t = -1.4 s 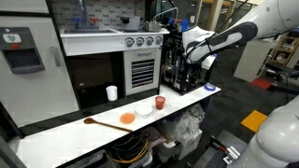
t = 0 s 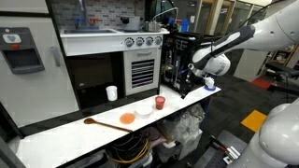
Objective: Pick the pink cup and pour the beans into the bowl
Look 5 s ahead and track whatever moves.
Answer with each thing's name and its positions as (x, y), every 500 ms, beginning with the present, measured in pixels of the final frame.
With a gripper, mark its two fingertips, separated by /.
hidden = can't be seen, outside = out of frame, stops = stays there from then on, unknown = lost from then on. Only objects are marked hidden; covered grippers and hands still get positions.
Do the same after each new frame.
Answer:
gripper: (186, 94)/(183, 98) (183, 97)/(180, 103) (185, 99)/(181, 104) (186, 99)/(182, 104) (184, 99)/(181, 104) (179, 97)/(177, 103) (179, 97)/(179, 104) (176, 101)/(176, 107) (174, 103)/(174, 109) (171, 101)/(171, 107) (167, 100)/(167, 106)

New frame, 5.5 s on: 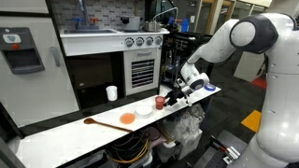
pink cup: (160, 103) (160, 103) (160, 103) (159, 102) (159, 102) (159, 100) (159, 97) stops
gripper: (164, 100)/(165, 106) (162, 102)/(163, 108) (161, 101)/(161, 107) (160, 102)/(160, 106) (160, 101)/(160, 106) (159, 99)/(160, 105) (158, 95)/(160, 102) stops

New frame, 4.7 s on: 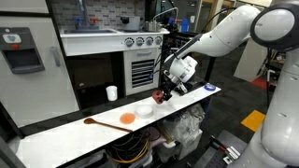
pink cup: (158, 97) (158, 97) (158, 97) (158, 97) (159, 98) (159, 99) (158, 98) (156, 97) (154, 97) (152, 97) (151, 97)
gripper: (158, 95)/(161, 102) (158, 95)/(161, 102) (158, 95)/(161, 102) (158, 95)/(161, 102) (158, 96)/(161, 102) (158, 97)/(162, 104) (157, 97)/(162, 103) (155, 95)/(160, 101) (152, 94)/(157, 99) (149, 95)/(155, 100) (150, 96)/(156, 101)

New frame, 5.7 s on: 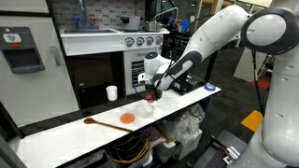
gripper: (150, 94)/(156, 99) (149, 93)/(156, 97) (148, 94)/(155, 98) (147, 95)/(155, 99) (148, 95)/(155, 98) (146, 95)/(154, 98) (145, 96)/(153, 98) (145, 97)/(153, 99) (145, 97)/(153, 99) (144, 96)/(153, 98) (143, 95)/(152, 96)

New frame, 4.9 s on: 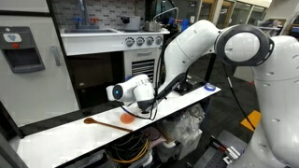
pink cup: (147, 98) (147, 99) (146, 99) (147, 98) (148, 95) (150, 92) (156, 90) (163, 89) (169, 90) (171, 89) (172, 88)
gripper: (144, 95)/(152, 96) (143, 94)/(151, 96) (143, 93)/(151, 94) (143, 92)/(151, 94) (144, 93)/(152, 96) (148, 89)/(156, 93) (155, 87)/(161, 92) (164, 87)/(168, 94) (170, 88)/(171, 95) (172, 86)/(172, 93) (174, 85)/(173, 91)

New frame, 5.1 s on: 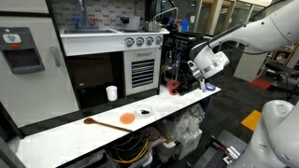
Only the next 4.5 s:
pink cup: (173, 88) (171, 91) (168, 98) (164, 95) (160, 96) (159, 99) (158, 101) (158, 104) stops
gripper: (174, 86)/(173, 92) (171, 89)/(172, 96) (167, 97)/(168, 103) (163, 94)/(164, 100) (160, 94)/(161, 100) (158, 97)/(160, 104) (157, 100)/(159, 107) (158, 102)/(159, 109) (158, 102)/(161, 110) (159, 101)/(162, 109)

